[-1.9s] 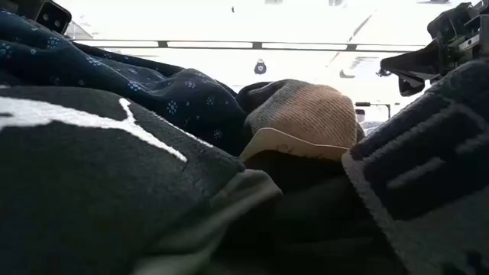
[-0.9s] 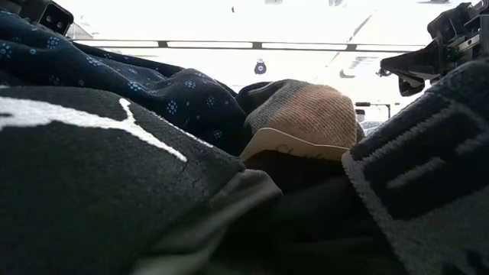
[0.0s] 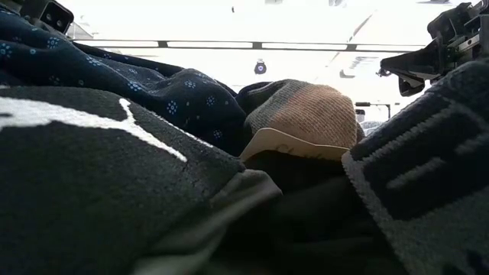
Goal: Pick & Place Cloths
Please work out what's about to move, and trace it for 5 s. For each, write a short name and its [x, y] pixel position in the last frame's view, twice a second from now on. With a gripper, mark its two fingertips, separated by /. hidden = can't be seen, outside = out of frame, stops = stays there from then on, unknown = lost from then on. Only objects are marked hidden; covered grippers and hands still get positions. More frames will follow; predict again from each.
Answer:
robot's left gripper: [119, 64]/[101, 54] [121, 56]/[104, 41] [132, 57]/[116, 42] [149, 76]/[132, 64] [150, 94]/[131, 83] [152, 98]/[123, 99] [145, 117]/[96, 104] [149, 132]/[113, 124] [141, 145]/[138, 145] [172, 152]/[132, 142] [151, 153]/[136, 149]

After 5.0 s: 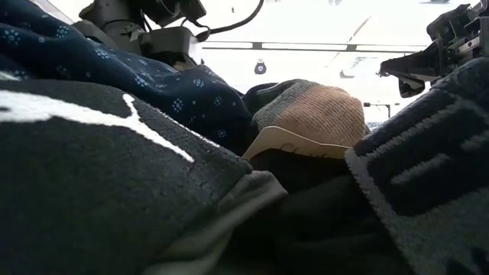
navy floral-patterned cloth: [128, 89] [129, 89] [183, 67] [208, 62] [233, 57] [258, 52] [264, 57] [276, 62] [275, 77] [259, 104] [256, 131]
robot's left gripper: [151, 153]/[136, 149] [158, 78]/[158, 78] outside outside outside outside outside outside [276, 3]/[276, 3] [261, 58]/[261, 58] [270, 93]/[270, 93]

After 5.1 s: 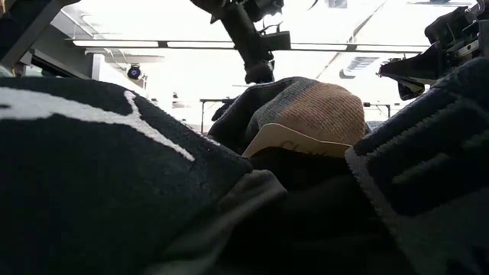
robot's left gripper: [275, 92]/[275, 92] [292, 90]/[292, 90] [274, 108]/[279, 111] [269, 93]/[281, 98] [240, 86]/[244, 79] [211, 88]/[211, 76] [130, 111]/[128, 102] [136, 103]/[130, 89] [137, 93]/[124, 74] [133, 79]/[117, 65] [133, 76]/[121, 66]

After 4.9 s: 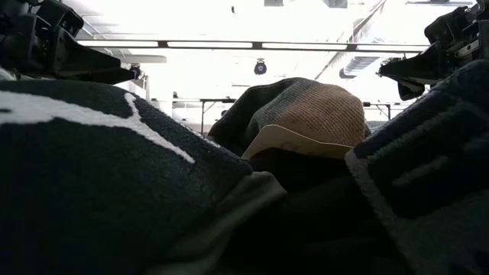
robot's left gripper: [133, 76]/[120, 65] [133, 79]/[123, 70] [132, 84]/[120, 72] [135, 70]/[130, 58] [135, 66]/[128, 53] [135, 73]/[128, 61] [135, 73]/[128, 61] [134, 77]/[127, 65] stops
robot's right gripper: [381, 71]/[380, 71] [381, 71]/[380, 71] [381, 71]/[380, 71] [381, 70]/[381, 71] [377, 64]/[377, 64] [369, 34]/[369, 34] [351, 36]/[351, 36] [347, 35]/[347, 36] [367, 64]/[367, 64] [381, 78]/[381, 78] [385, 97]/[378, 98]

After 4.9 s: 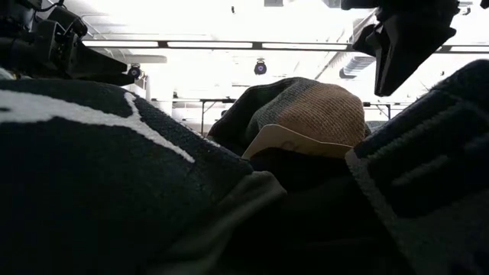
light gray cloth: [371, 150] [371, 150] [371, 152] [371, 154] [371, 154] [364, 139] [327, 88] [290, 37] [309, 17] [315, 70] hidden
robot's right gripper: [383, 94]/[380, 95] [394, 109]/[374, 109] [387, 140]/[368, 140] [380, 173]/[365, 168] [381, 183]/[377, 180] [371, 149]/[371, 150] [317, 51]/[318, 53] outside outside [308, 49]/[309, 46] [287, 110]/[287, 108]

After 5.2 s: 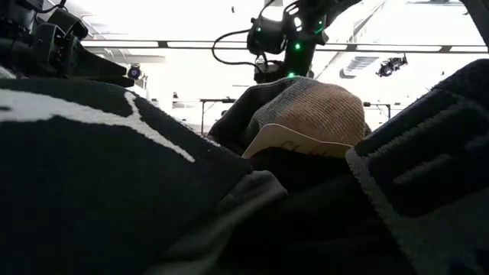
robot's right gripper: [286, 119]/[287, 118] [286, 142]/[290, 141] [279, 149]/[285, 149] [261, 105]/[278, 108] [283, 90]/[298, 91] [306, 128]/[306, 128] [297, 119]/[297, 119] [289, 89]/[301, 90] [323, 74]/[325, 80] [397, 100]/[377, 112] [406, 163]/[379, 159]

